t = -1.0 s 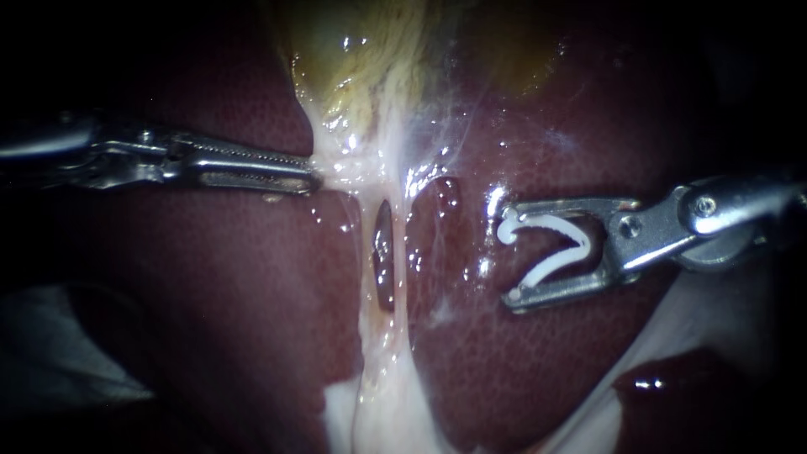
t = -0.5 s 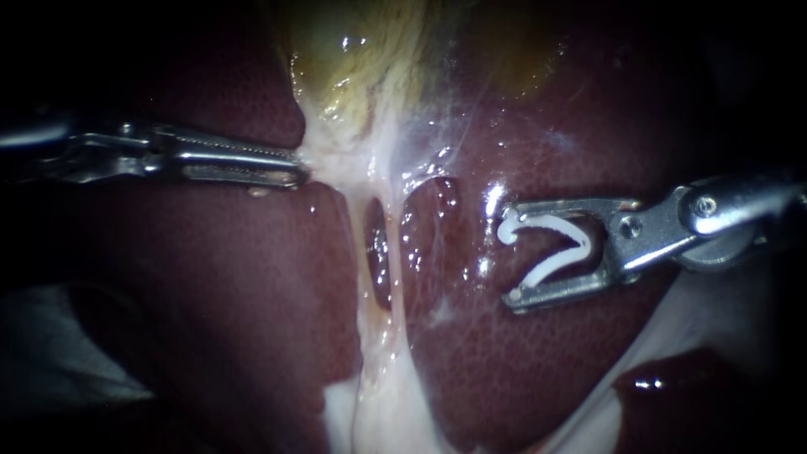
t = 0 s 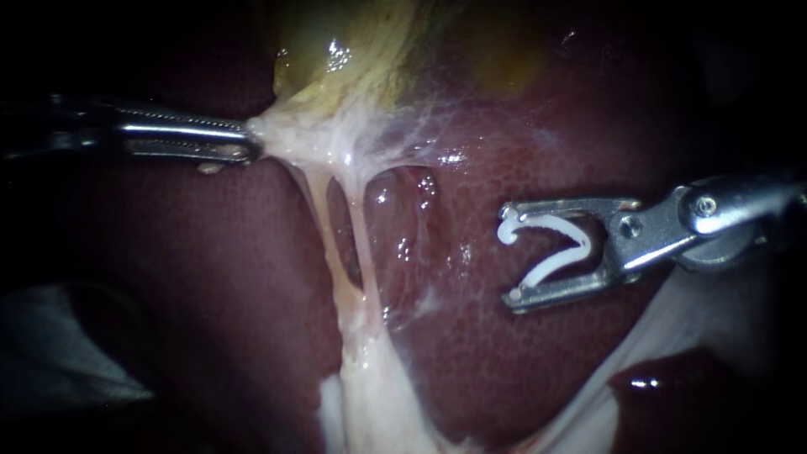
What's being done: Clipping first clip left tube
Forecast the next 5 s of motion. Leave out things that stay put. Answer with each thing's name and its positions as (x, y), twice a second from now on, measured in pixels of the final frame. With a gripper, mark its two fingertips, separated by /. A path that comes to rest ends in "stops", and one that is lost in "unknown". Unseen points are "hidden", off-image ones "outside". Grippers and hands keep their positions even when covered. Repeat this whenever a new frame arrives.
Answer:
white surgical clip: (543, 250) (527, 256) (455, 271) (402, 284) (390, 288) (384, 286) (369, 288) (348, 301) (334, 327) (325, 357) (319, 359)
tan cystic duct tube: (332, 248) (332, 248) (335, 251) (337, 252) (337, 252) (337, 251) (336, 252) (334, 253) (332, 262) (325, 275) (323, 277)
right gripper: (503, 211)/(506, 303) (485, 217)/(487, 309) (416, 235)/(411, 322) (369, 252)/(358, 330) (358, 261)/(349, 331) (353, 258)/(347, 326) (335, 264)/(334, 331) (313, 279)/(318, 344) (295, 304)/(305, 371) (284, 335)/(299, 402) (278, 347)/(287, 389)

